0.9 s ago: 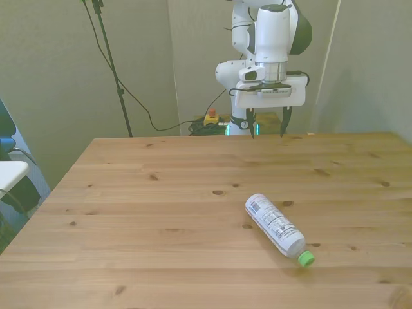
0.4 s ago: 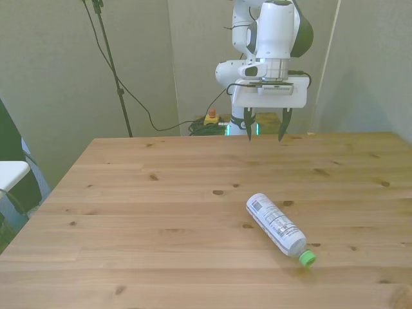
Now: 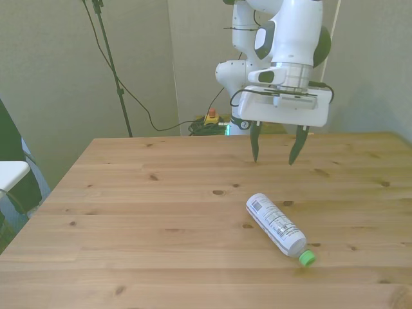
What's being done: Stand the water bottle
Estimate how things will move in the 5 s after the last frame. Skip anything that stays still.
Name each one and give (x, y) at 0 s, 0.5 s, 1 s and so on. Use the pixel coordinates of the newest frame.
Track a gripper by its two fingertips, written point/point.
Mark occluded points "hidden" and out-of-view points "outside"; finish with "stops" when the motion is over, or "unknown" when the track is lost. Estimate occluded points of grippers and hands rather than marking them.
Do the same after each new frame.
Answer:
white bottle with green cap: (279, 227) (279, 227) (279, 227) (279, 227) (279, 227) (278, 227) (279, 225) (288, 218) (308, 203) (304, 200) (295, 200)
gripper: (256, 157)/(288, 160) (274, 204)/(311, 206) (282, 253)/(319, 256) (284, 257)/(321, 259) (282, 253)/(318, 254) (284, 251)/(313, 251) (282, 250)/(296, 251) (303, 227)/(314, 226) (322, 186)/(334, 187) (297, 163)/(308, 165) (289, 169)/(299, 171)

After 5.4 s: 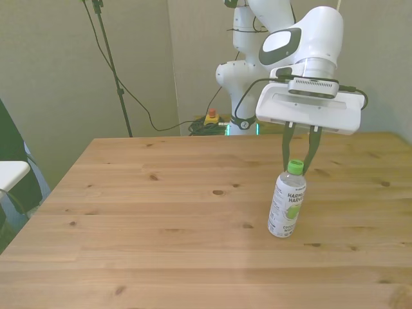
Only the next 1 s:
gripper: (289, 168)/(299, 170) (285, 157)/(311, 161) (289, 138)/(325, 140)

